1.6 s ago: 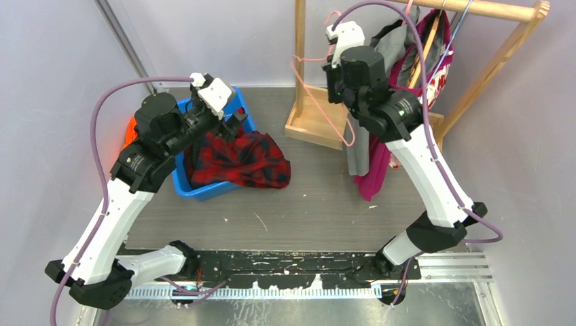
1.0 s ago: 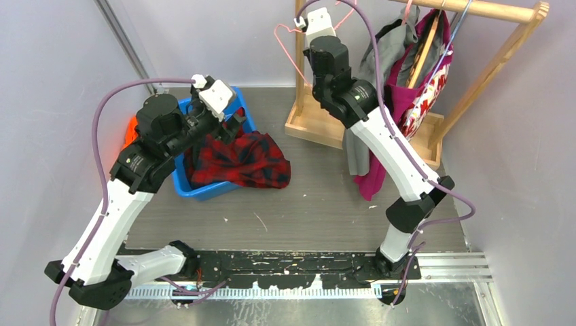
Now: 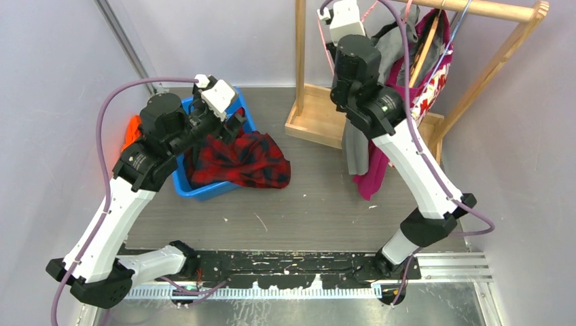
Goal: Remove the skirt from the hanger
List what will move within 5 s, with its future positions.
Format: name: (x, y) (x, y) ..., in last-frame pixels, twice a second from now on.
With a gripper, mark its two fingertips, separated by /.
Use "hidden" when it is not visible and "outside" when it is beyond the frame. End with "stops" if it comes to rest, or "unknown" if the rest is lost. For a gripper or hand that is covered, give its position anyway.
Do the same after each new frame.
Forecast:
pink wire hanger: (347, 50) hidden hidden hidden (344, 47) (341, 44) (341, 42) (341, 40) stops
red and black plaid skirt: (234, 157) (234, 157) (234, 157) (234, 157) (234, 157) (234, 157) (229, 150) (213, 131) (210, 133) (212, 138) (210, 140)
robot's left gripper: (226, 96)/(247, 117) (223, 99)/(244, 119) (222, 100)/(243, 121) (224, 108)/(244, 128) (217, 121)/(240, 131) (211, 137)/(233, 140) (213, 141)/(213, 141) (148, 76)/(149, 76) (194, 132)/(195, 132) (205, 125)/(218, 125) (207, 103)/(224, 105)
robot's right gripper: (361, 45)/(362, 45) (354, 19)/(355, 19) (343, 35)/(344, 35) (333, 47)/(362, 44) (344, 39)/(381, 37) (355, 43)/(392, 40) (357, 45)/(393, 42) (358, 45)/(393, 43) (359, 47)/(394, 45) (368, 34)/(407, 37) (371, 26)/(407, 32)

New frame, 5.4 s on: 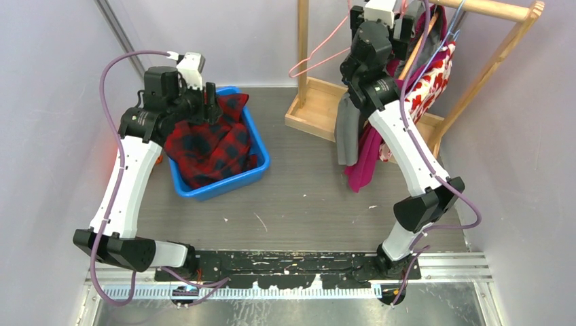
pink wire hanger: (338, 37) (337, 36) (340, 38) (342, 40) (344, 42) (345, 45) (342, 43) (349, 47) (342, 44) (341, 42) (348, 38)
grey pleated skirt: (364, 88) (366, 88) (365, 91) (365, 89) (364, 87) (363, 84) (365, 85) (369, 90) (359, 105) (363, 154) (339, 168)
pink plastic hanger: (396, 31) hidden hidden hidden hidden (398, 31) (401, 32) hidden hidden hidden (322, 103)
robot's left gripper: (205, 108)/(221, 111) (206, 109)/(222, 111) (207, 111)/(223, 114) (208, 120)/(223, 122) (202, 122)/(218, 125) (204, 127)/(219, 131) (204, 129)/(220, 132) (205, 130)/(220, 134) (206, 130)/(221, 134) (207, 131)/(222, 135) (225, 122)/(236, 125)
robot's right gripper: (378, 25)/(411, 32) (390, 24)/(419, 33) (388, 20)/(415, 30) (389, 11)/(415, 21) (371, 19)/(394, 27) (387, 23)/(410, 31) (406, 32)/(409, 33) (386, 31)/(389, 31) (375, 35)/(378, 35) (364, 92)/(367, 92) (329, 119)/(332, 118)

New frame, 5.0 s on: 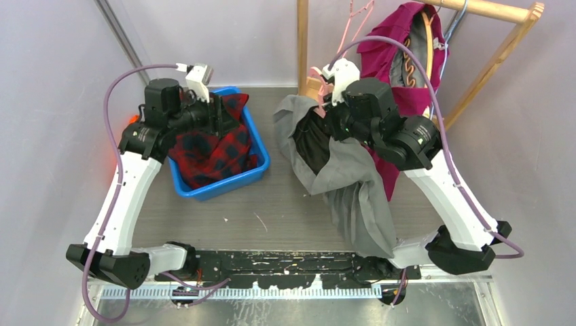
grey pleated skirt: (337, 168) (322, 163) (316, 156) (316, 157) (316, 156) (316, 156) (313, 154) (308, 149) (312, 156) (317, 160) (317, 159)
pink plastic hanger: (322, 103) (298, 99) (290, 94) (286, 95) (286, 95) (286, 95) (286, 95) (285, 97) (287, 101) stops
robot's left gripper: (229, 119)/(239, 122) (256, 107)/(263, 112) (267, 112)/(275, 118) (273, 116)/(273, 116) (258, 110)/(273, 120) (263, 115)/(278, 127) (258, 100)/(259, 100) (253, 80)/(253, 80) (240, 87)/(246, 90) (223, 87)/(250, 101) (219, 78)/(247, 98)
robot's right gripper: (327, 119)/(329, 117) (299, 114)/(302, 113) (295, 107)/(297, 106) (290, 109)/(293, 107) (291, 109)/(293, 107) (290, 109)/(293, 107) (290, 109)/(293, 108) (288, 112)/(291, 111) (293, 116)/(295, 114) stops

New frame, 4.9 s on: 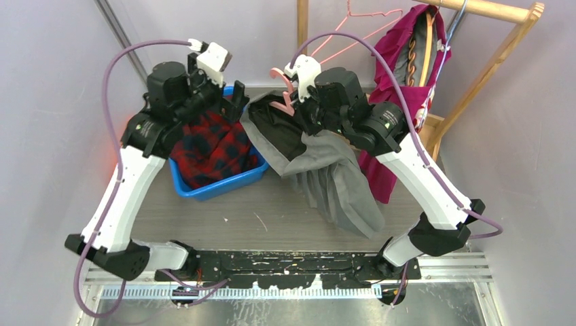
grey pleated skirt: (317, 159) (317, 159) (317, 160) (318, 162) (321, 164) (322, 164) (324, 164) (327, 165) (332, 166) (340, 167) (330, 166)
pink plastic hanger: (290, 103) (290, 102) (290, 102) (290, 104) (292, 104) (293, 105) (295, 105) (298, 105) (301, 107) (304, 111) (298, 108)
robot's left gripper: (221, 79)/(249, 97) (245, 89)/(263, 117) (270, 101)/(279, 131) (275, 94)/(281, 128) (283, 107)/(286, 141) (291, 109)/(295, 139) (299, 105)/(303, 131) (301, 106)/(303, 119) (306, 108)/(310, 128) (309, 126)/(309, 128) (302, 118)/(302, 120)
robot's right gripper: (296, 117)/(298, 115) (295, 115)/(297, 113) (295, 115)/(297, 113) (295, 118)/(298, 116) (295, 118)/(298, 117) (298, 120)/(300, 119) (299, 121)/(302, 119) (302, 119)/(305, 118) (303, 122)/(306, 120) (310, 126)/(313, 124) (305, 119)/(308, 116)

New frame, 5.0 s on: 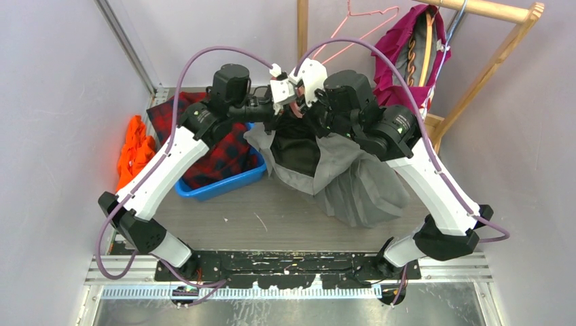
grey pleated skirt: (329, 166) (300, 144) (282, 138) (276, 138) (272, 143) (261, 149) (245, 149) (240, 149) (233, 150) stops
pink plastic hanger: (298, 107) (281, 97) (271, 100) (261, 103) (258, 113) (247, 118) (234, 115) (222, 113) (224, 110) (228, 108) (232, 108)
robot's left gripper: (300, 117)/(301, 118) (283, 105)/(284, 107) (273, 106)/(274, 107) (266, 108)/(267, 109) (263, 123)/(264, 124) (245, 125)/(246, 126) (225, 118)/(226, 120) (219, 117)/(220, 119) (217, 116)/(218, 118) (234, 108)/(235, 110) (237, 108)/(238, 109)
robot's right gripper: (304, 118)/(307, 115) (294, 111)/(323, 92) (297, 102)/(322, 86) (303, 100)/(307, 97) (314, 82)/(314, 82) (315, 77)/(315, 76) (310, 80)/(310, 80) (308, 80)/(308, 79) (307, 81)/(307, 81) (328, 85)/(328, 85) (327, 83)/(327, 83)

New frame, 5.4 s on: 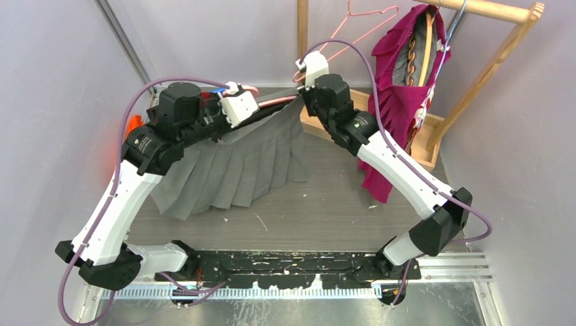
grey pleated skirt: (230, 151) (233, 150) (236, 149) (241, 151) (250, 161) (256, 167) (261, 173) (261, 169) (256, 167) (252, 165) (249, 164)
pink plastic hanger: (236, 107) (239, 106) (241, 104) (247, 108) (258, 118) (263, 122) (267, 125) (267, 125) (268, 125) (265, 121) (262, 118)
robot's left gripper: (233, 113)/(234, 114) (230, 109)/(231, 111) (230, 108)/(231, 110) (245, 115)/(246, 116) (259, 126)/(260, 128) (262, 139)/(262, 140) (266, 135)/(267, 137) (268, 133)/(268, 135) (265, 132)/(265, 134) (265, 127)/(266, 129) (256, 114)/(261, 130)
robot's right gripper: (313, 92)/(314, 92) (336, 87)/(344, 84) (318, 81)/(328, 75) (284, 103)/(292, 94) (281, 113)/(292, 101) (282, 127)/(292, 112) (287, 129)/(297, 114) (285, 134)/(293, 120) (280, 132)/(286, 121) (283, 130)/(285, 128) (290, 117)/(292, 115)

